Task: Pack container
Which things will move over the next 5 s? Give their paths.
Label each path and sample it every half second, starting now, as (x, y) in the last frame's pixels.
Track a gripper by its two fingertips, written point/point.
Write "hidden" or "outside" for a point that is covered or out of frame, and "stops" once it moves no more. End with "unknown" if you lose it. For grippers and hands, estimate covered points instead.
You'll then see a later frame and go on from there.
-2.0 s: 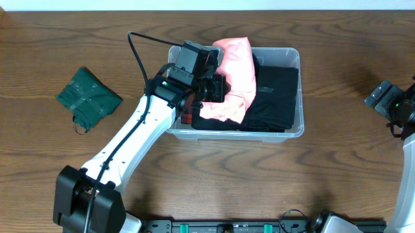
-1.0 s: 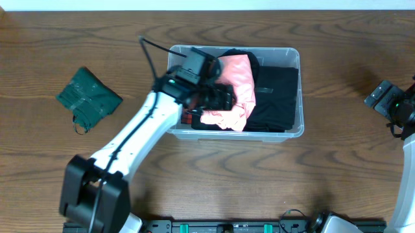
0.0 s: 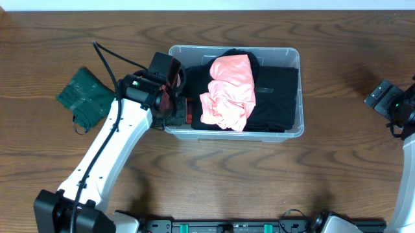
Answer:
folded dark green garment: (89, 98) (89, 98) (89, 98) (89, 98) (89, 98) (89, 98) (93, 98) (97, 97) (125, 68) (164, 68) (196, 89)
robot's left gripper: (173, 118)/(179, 118) (176, 116)/(180, 116) (175, 125)/(176, 125) (101, 79)/(137, 72) (31, 110)/(57, 88) (68, 113)/(88, 95) (77, 110)/(93, 96) (86, 106)/(90, 103) (90, 69)/(94, 67) (185, 80)/(189, 81) (177, 88)/(201, 97)

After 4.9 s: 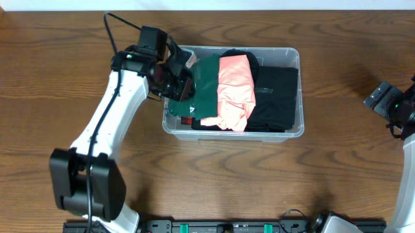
robot's left gripper: (183, 89)/(195, 94) (164, 52)/(184, 61) (199, 68)/(204, 70) (177, 60)/(206, 71) (111, 51)/(146, 52) (93, 75)/(132, 74) (92, 140)/(134, 142) (101, 170)/(140, 171) stops
robot's right gripper: (376, 96)/(409, 119) (376, 96)/(409, 119) (376, 96)/(409, 119) (359, 82)/(392, 95) (315, 57)/(351, 54) (326, 77)/(367, 74) (325, 138)/(368, 136) (316, 162)/(356, 161) (313, 167)/(354, 163) (300, 143)/(338, 135) (289, 135)/(324, 126)

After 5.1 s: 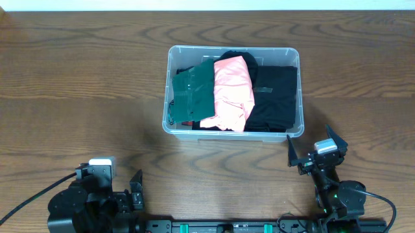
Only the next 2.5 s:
robot's left gripper: (101, 170)/(140, 171) (101, 170)/(140, 171) (103, 157)/(142, 158) (120, 131)/(154, 136) stops

